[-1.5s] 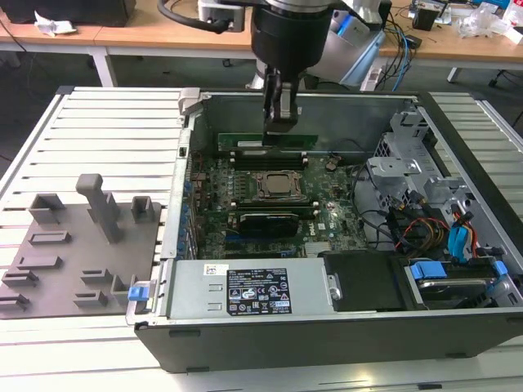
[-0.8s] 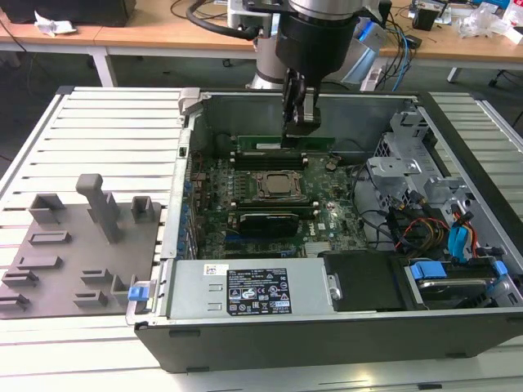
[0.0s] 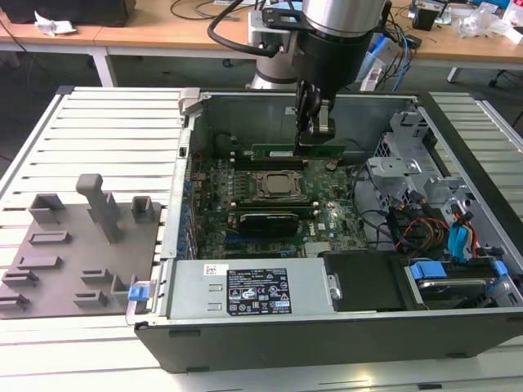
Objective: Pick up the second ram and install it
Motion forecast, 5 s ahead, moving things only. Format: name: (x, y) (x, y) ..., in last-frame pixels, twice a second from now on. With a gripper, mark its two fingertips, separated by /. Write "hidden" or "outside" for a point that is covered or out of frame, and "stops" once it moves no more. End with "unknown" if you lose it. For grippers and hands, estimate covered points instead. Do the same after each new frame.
green RAM stick: (297, 152) (297, 153) (297, 154) (297, 156) (297, 157) (296, 160) (295, 163) (294, 166) (294, 169) (294, 172) (293, 175)
black robot gripper: (302, 155)/(301, 151) (301, 156)/(300, 152) (301, 157)/(300, 153) (300, 158)/(300, 154) (300, 159)/(299, 155) (299, 163)/(298, 159) (298, 166)/(297, 162) (297, 169)/(297, 165) (297, 172)/(296, 168) (296, 175)/(295, 171) (296, 178)/(295, 174)

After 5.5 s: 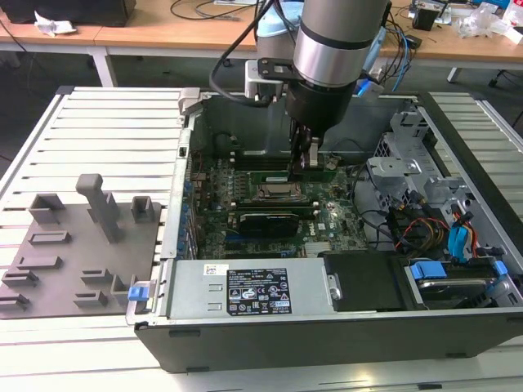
green RAM stick: (293, 177) (292, 180) (291, 180) (288, 179) (287, 180) (285, 181) (284, 183) (282, 184) (280, 186) (278, 188) (277, 191)
black robot gripper: (295, 180)/(294, 176) (294, 183)/(294, 179) (293, 183)/(292, 179) (291, 182)/(290, 178) (289, 183)/(289, 179) (288, 184)/(287, 180) (286, 185)/(286, 181) (284, 186)/(284, 182) (283, 189)/(283, 184) (281, 191)/(281, 187) (279, 193)/(279, 189)

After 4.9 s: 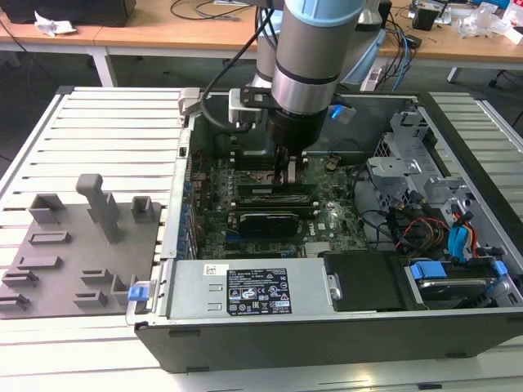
green RAM stick: (277, 190) (277, 193) (277, 196) stops
black robot gripper: (279, 193)/(279, 189) (279, 196)/(279, 192) (278, 199)/(278, 195) stops

